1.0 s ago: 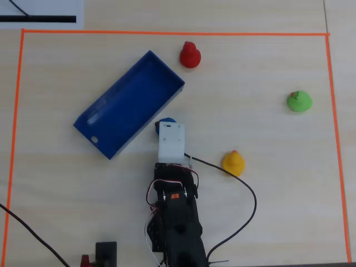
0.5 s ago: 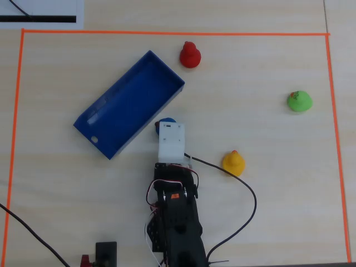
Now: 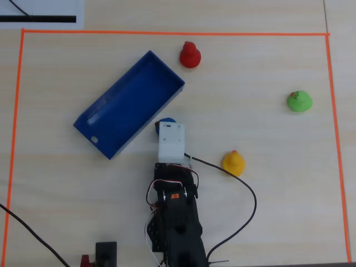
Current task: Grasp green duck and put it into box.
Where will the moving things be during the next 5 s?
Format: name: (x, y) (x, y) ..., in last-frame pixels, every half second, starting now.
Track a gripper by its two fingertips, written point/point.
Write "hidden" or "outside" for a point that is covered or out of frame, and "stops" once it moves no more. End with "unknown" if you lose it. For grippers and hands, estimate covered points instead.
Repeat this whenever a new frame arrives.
gripper: (170, 165)/(168, 165) (170, 165)/(168, 165) (170, 165)/(168, 165) (170, 165)/(168, 165) (171, 165)/(171, 165) (235, 106)/(226, 100) (338, 90)/(320, 69) (343, 97)/(328, 76) (322, 100)/(308, 82) (314, 105)/(301, 87) (312, 103)/(298, 86)

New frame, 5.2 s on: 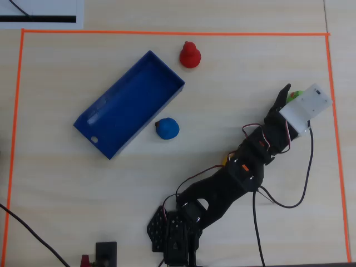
green rubber duck: (299, 101) (298, 99) hidden hidden hidden hidden (123, 115) (117, 109) (121, 111) stops
gripper: (309, 102)/(295, 86) (311, 99)/(297, 83) (306, 101)/(304, 98) (290, 82)/(289, 79) (164, 97)/(161, 95) (128, 100)/(125, 99) (146, 99)/(132, 89) (177, 113)/(177, 113) (176, 142)/(176, 142) (176, 164)/(176, 164) (176, 164)/(174, 164)

